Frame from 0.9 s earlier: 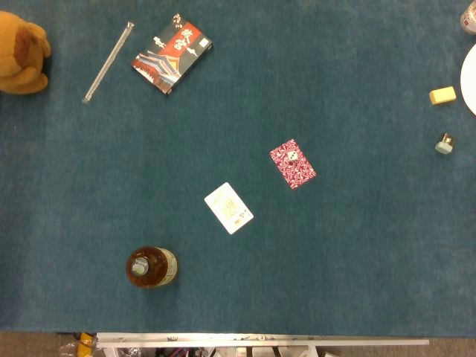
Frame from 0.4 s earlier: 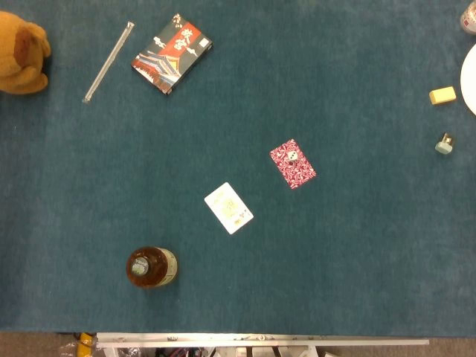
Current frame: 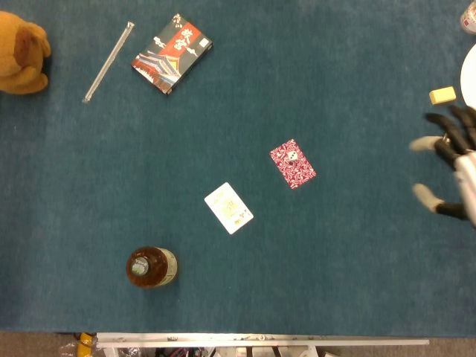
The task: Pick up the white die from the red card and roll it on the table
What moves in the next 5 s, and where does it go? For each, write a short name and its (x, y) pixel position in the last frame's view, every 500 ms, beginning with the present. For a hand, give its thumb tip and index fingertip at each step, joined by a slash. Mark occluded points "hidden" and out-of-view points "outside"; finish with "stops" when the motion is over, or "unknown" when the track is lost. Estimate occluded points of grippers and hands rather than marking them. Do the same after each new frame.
white die: (292, 156) (292, 156) (292, 156) (292, 161) (291, 163) (289, 163) (288, 161) (303, 152) (309, 129) (267, 150) (242, 172)
five-fingered robot hand: (416, 187)/(411, 146) (341, 176)/(335, 150) (312, 168)/(306, 147) (304, 167)/(298, 148) (298, 167)/(292, 151) (292, 170)/(287, 154) (290, 167)/(285, 155) (304, 158)/(300, 146) (311, 136)/(308, 123) (318, 117)/(314, 55) (367, 126)/(363, 65)

